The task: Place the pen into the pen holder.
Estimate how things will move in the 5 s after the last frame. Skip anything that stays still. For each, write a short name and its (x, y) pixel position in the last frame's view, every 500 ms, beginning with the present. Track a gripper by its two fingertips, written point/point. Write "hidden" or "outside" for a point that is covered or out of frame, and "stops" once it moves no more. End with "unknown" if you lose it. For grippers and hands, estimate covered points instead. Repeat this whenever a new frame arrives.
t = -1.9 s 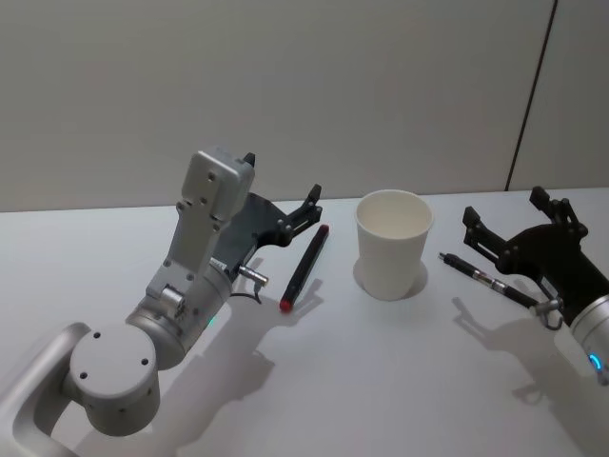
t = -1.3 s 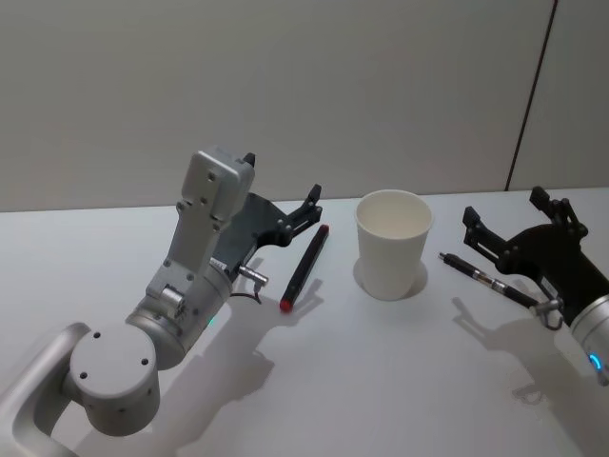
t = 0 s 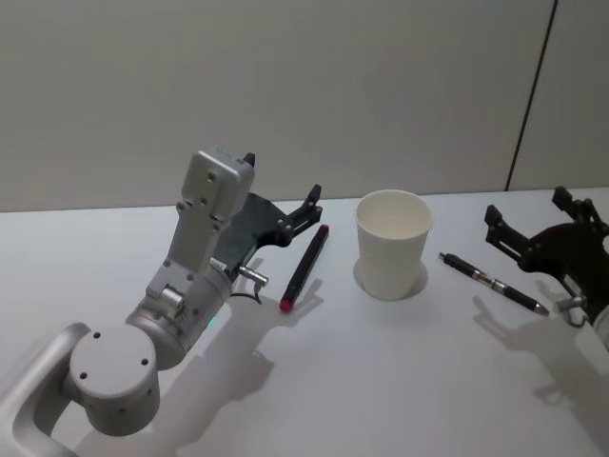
robot's right gripper: (491, 210)/(557, 191) (512, 219)/(579, 201) (511, 228)/(576, 210) (492, 244)/(552, 226) (476, 262)/(533, 243) (470, 276)/(525, 256) (469, 284)/(524, 265) (469, 286)/(520, 268) (471, 286)/(516, 271) (472, 284)/(506, 274) (474, 281)/(501, 275)

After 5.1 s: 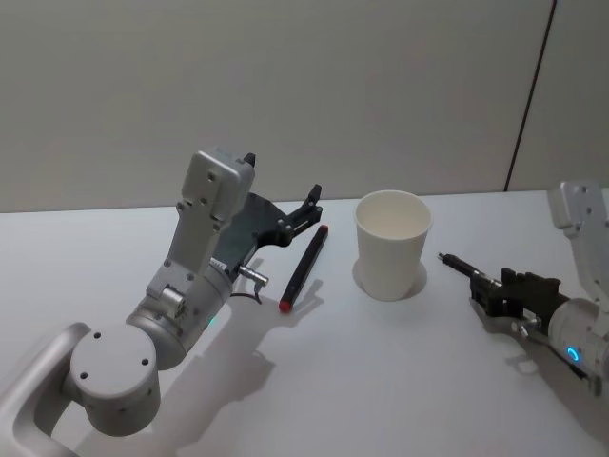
black and silver click pen: (494, 284) (491, 283) (487, 281) (486, 280) (484, 264) (480, 222) (478, 168) (456, 142) (430, 121) (406, 102) (395, 123)
robot's right gripper: (474, 281)/(500, 275) (476, 280)/(496, 276) (481, 280)/(491, 277) (482, 280)/(491, 278) (481, 264)/(489, 262) (478, 224)/(486, 222) (474, 166)/(483, 164) (463, 108)/(471, 105) (433, 87)/(441, 83) (401, 105)/(409, 101) (385, 127)/(393, 122)

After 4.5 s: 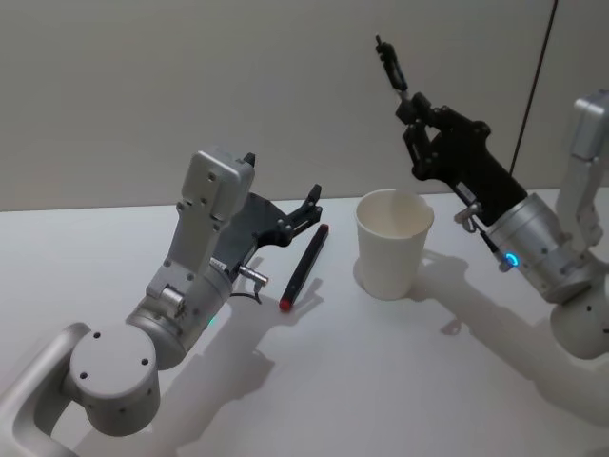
black and silver click pen: (406, 101) (396, 122) (386, 142) (383, 169) (383, 197) (383, 225) stops
robot's right gripper: (403, 104)/(411, 100) (386, 125)/(393, 120) (380, 143)/(387, 139) (377, 153)/(384, 148) (365, 160)/(392, 142) (356, 169)/(404, 138) (376, 159)/(428, 131) (394, 168)/(448, 142) (429, 187)/(487, 165) (463, 207)/(526, 187) (468, 211)/(533, 191)

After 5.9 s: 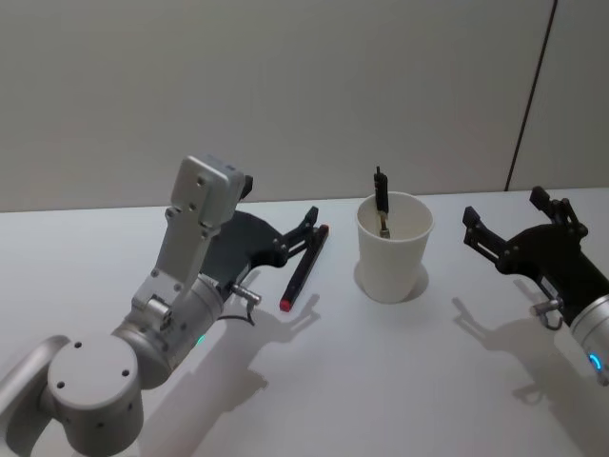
robot's left gripper: (250, 185)/(311, 216) (249, 222)/(309, 252) (258, 243)/(316, 271) (268, 255)/(325, 282) (272, 264)/(328, 291) (269, 267)/(324, 292) (266, 269)/(322, 288) (269, 275)/(324, 293) (270, 278)/(325, 295) (269, 280)/(324, 297) (272, 282)/(317, 295)

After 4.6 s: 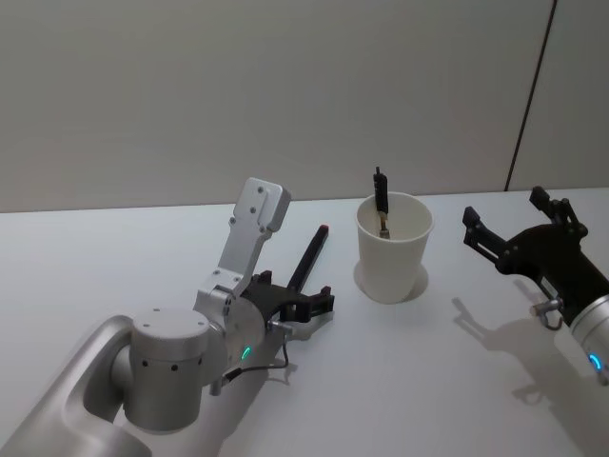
black marker with red ends: (305, 268) (305, 268) (305, 268) (307, 268) (309, 267) (294, 248) (266, 218) (238, 188) (237, 147) (277, 112) (327, 111)
robot's left gripper: (269, 281)/(324, 297) (274, 283)/(315, 295) (280, 285)/(309, 294) (285, 286)/(308, 293) (292, 284)/(302, 288) (287, 279)/(297, 282) (254, 251)/(265, 253) (221, 217)/(232, 218) (217, 175)/(229, 177) (255, 147)/(266, 151) (308, 147)/(319, 152)

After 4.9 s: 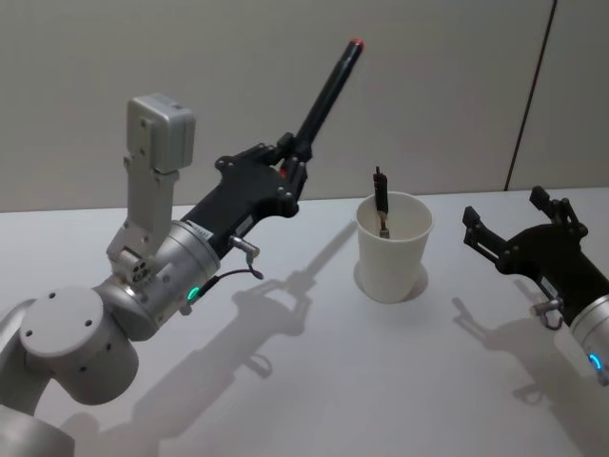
black marker with red ends: (320, 109) (355, 121) (390, 133) (424, 145) (430, 154) (434, 162) stops
robot's left gripper: (294, 144)/(305, 149) (349, 163)/(359, 169) (374, 173)/(383, 180) (388, 177)/(398, 185) (394, 186)/(403, 194) (395, 195)/(404, 203) stops
robot's right gripper: (468, 211)/(533, 191) (468, 211)/(533, 191) (468, 211)/(533, 191) (468, 211)/(533, 191) (468, 211)/(533, 191) (468, 211)/(533, 191) (461, 213)/(525, 192) (459, 211)/(517, 195) (468, 200)/(514, 197) (477, 173)/(506, 187) (468, 135)/(484, 165)

